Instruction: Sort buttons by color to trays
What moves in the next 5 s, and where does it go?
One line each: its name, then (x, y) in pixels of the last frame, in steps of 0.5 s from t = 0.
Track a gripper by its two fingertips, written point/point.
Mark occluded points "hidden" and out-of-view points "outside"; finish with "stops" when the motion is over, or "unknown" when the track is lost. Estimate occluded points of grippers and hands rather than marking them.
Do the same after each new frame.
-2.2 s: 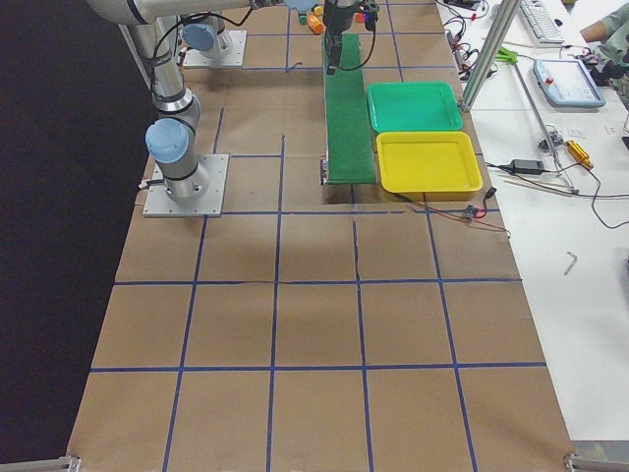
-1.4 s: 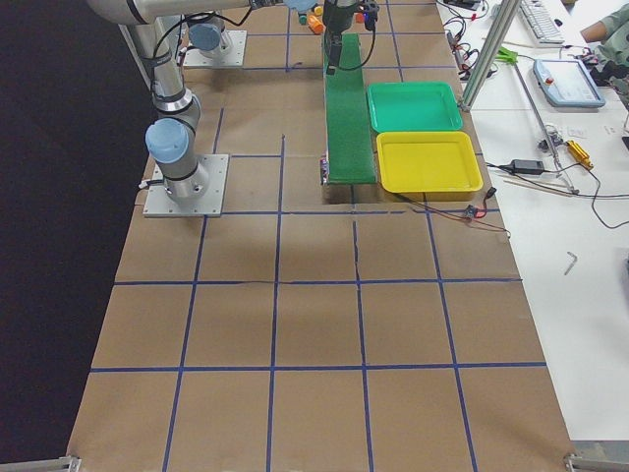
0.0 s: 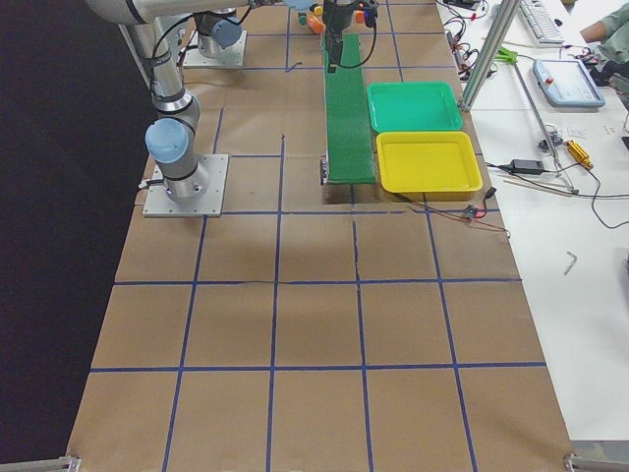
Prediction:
orange cylinder: (314, 24) (318, 23) (321, 22) (328, 24) (337, 28) hidden hidden hidden (339, 65) (340, 71) (341, 77)
robot's left gripper: (324, 9)/(311, 15) (320, 23)/(306, 27) (318, 28)/(310, 30) (331, 18)/(322, 20) (345, 22)/(334, 23) (343, 39)/(332, 38) (344, 36)/(329, 35) (341, 7)/(322, 7) (324, 7)/(305, 4) (316, 15)/(298, 13) (312, 20)/(295, 17)
robot's right gripper: (329, 52)/(331, 72) (329, 52)/(332, 72) (329, 52)/(332, 72) (329, 53)/(331, 73) (329, 52)/(331, 72) (327, 53)/(333, 73) (315, 61)/(336, 78) (314, 67)/(342, 76) (326, 74)/(355, 75) (325, 75)/(353, 75) (317, 71)/(344, 70)

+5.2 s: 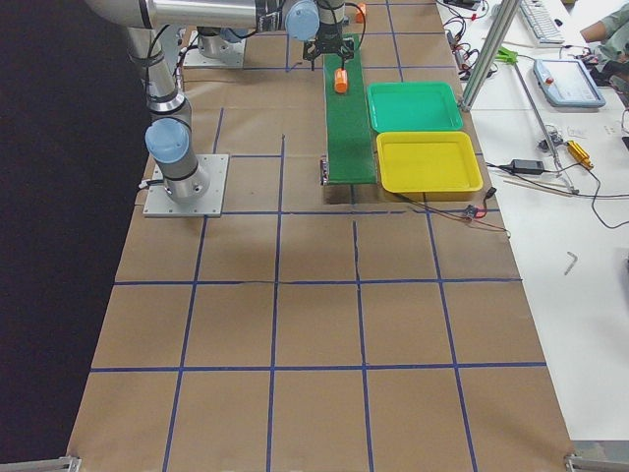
orange cylinder: (341, 81) (342, 89) (342, 97) (343, 106) (343, 115) (344, 125) (344, 135) (345, 145) (346, 155) (347, 176) (349, 198)
green push button: hidden hidden hidden hidden hidden hidden hidden hidden (343, 72) (343, 78) (344, 85)
robot's left gripper: (311, 21)/(295, 19) (309, 19)/(301, 18) (319, 10)/(311, 9) (340, 12)/(331, 11) (347, 34)/(338, 33) (346, 42)/(335, 41) (351, 29)/(331, 25) (346, 19)/(329, 12) (346, 24)/(332, 16) (343, 27)/(333, 21) (344, 20)/(337, 17)

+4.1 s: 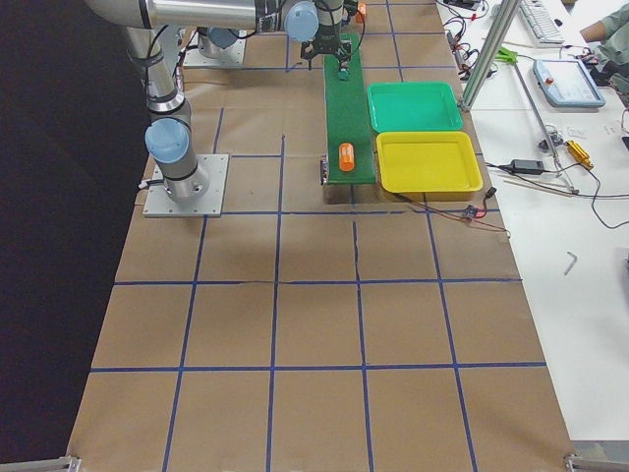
orange cylinder: (346, 156) (347, 179) (349, 201) (344, 208) (339, 215) (334, 222) stops
green push button: (343, 72) (343, 79) (344, 86) (345, 96) (346, 105) (347, 114) (352, 119) (357, 124) (366, 119) (379, 106) (388, 98)
robot's left gripper: (346, 25)/(332, 17) (343, 27)/(333, 22) (344, 18)/(337, 16) (348, 15)/(340, 13) (348, 28)/(339, 27) (345, 39)/(336, 37) (350, 27)/(331, 25) (341, 10)/(322, 6) outside (321, 8)/(305, 8) (317, 12)/(308, 12)
robot's right gripper: (311, 69)/(338, 71) (310, 73)/(336, 76) (320, 76)/(346, 76) (325, 84)/(350, 84) (330, 96)/(354, 95) (335, 109)/(358, 108) (340, 122)/(356, 121) (349, 130)/(360, 129) (365, 116)/(377, 114) (382, 98)/(392, 95) (381, 95)/(396, 90)

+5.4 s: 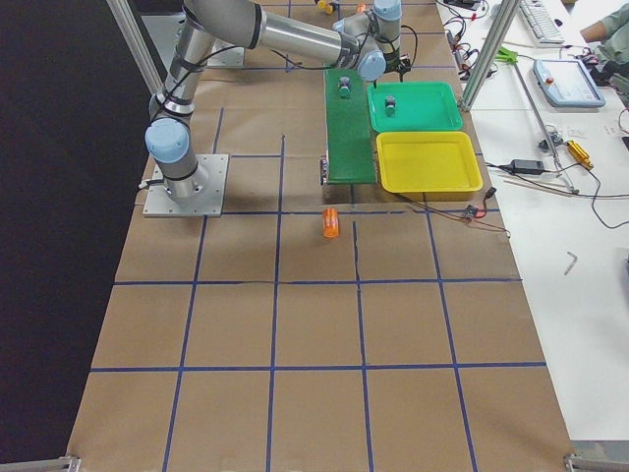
green push button: (344, 87) (345, 95) (345, 104) (347, 113) (350, 123) (354, 132) (364, 130) (385, 116) (405, 101) (411, 102) (412, 102)
yellow push button: (320, 3) hidden hidden hidden hidden hidden hidden hidden (346, 88) (346, 95) (347, 104)
robot's left gripper: (321, 6)/(315, 6) (341, 8)/(334, 7) (345, 32)/(338, 31) (343, 43)/(335, 42) (351, 21)/(331, 19) (347, 9)/(329, 3) (347, 8)/(330, 3) (345, 11)/(330, 7) (341, 12)/(326, 8) (337, 8)/(329, 6) (342, 3)/(335, 2)
robot's right gripper: (375, 87)/(399, 82) (355, 85)/(380, 84) (343, 92)/(368, 94) (338, 109)/(362, 109) (338, 122)/(362, 123) (346, 134)/(357, 134) (356, 133)/(368, 132) (383, 111)/(395, 109) (399, 97)/(409, 94) (393, 91)/(416, 86) (370, 82)/(395, 82)

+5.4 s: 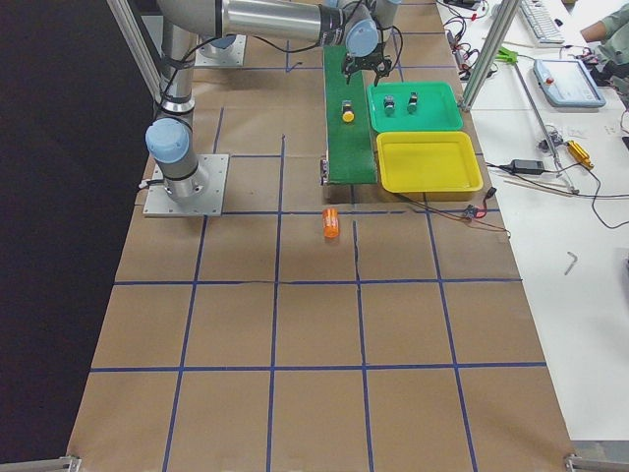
yellow push button: (348, 112) (348, 122) (349, 132) (352, 140) (363, 145) (392, 142) (401, 146) (396, 152) stops
yellow push button: hidden hidden hidden hidden hidden (341, 72) hidden hidden (342, 94) (343, 103) (344, 112)
robot's left gripper: (348, 8)/(339, 7) (348, 27)/(339, 26) (345, 40)/(333, 39) (355, 18)/(336, 16) outside (369, 5)/(350, 3) (368, 15)/(351, 12) (364, 18)/(353, 17) (361, 12)/(352, 10) (357, 12)/(347, 11) (353, 29)/(342, 28)
robot's right gripper: (348, 83)/(374, 85) (340, 109)/(365, 110) (339, 130)/(362, 129) (345, 141)/(354, 140) (356, 140)/(365, 139) (390, 137)/(400, 135) (399, 138)/(417, 134) (384, 117)/(410, 114) (354, 83)/(380, 84) (343, 81)/(368, 83) (334, 103)/(359, 103)

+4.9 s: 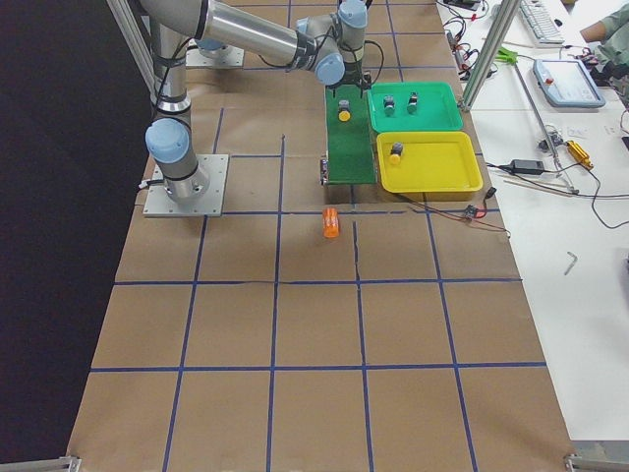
orange cylinder: hidden hidden hidden hidden hidden hidden hidden (345, 97) (345, 103) (346, 112) (347, 120)
yellow push button: (344, 110) (345, 121) (346, 131) (361, 134) (384, 132) (408, 130) (419, 136) (422, 145) stops
robot's left gripper: (354, 24)/(344, 23) (348, 45)/(337, 44) (348, 48)/(332, 47) (350, 31)/(332, 36) (339, 9)/(330, 20) outside/(326, 0) outside stops
robot's right gripper: (335, 97)/(359, 98) (333, 118)/(357, 118) (333, 130)/(356, 129) (342, 139)/(353, 138) (363, 128)/(375, 126) (399, 124)/(411, 122) (420, 137)/(432, 134) (410, 127)/(436, 124) (383, 105)/(409, 113) (369, 87)/(384, 104) (355, 63)/(361, 82)

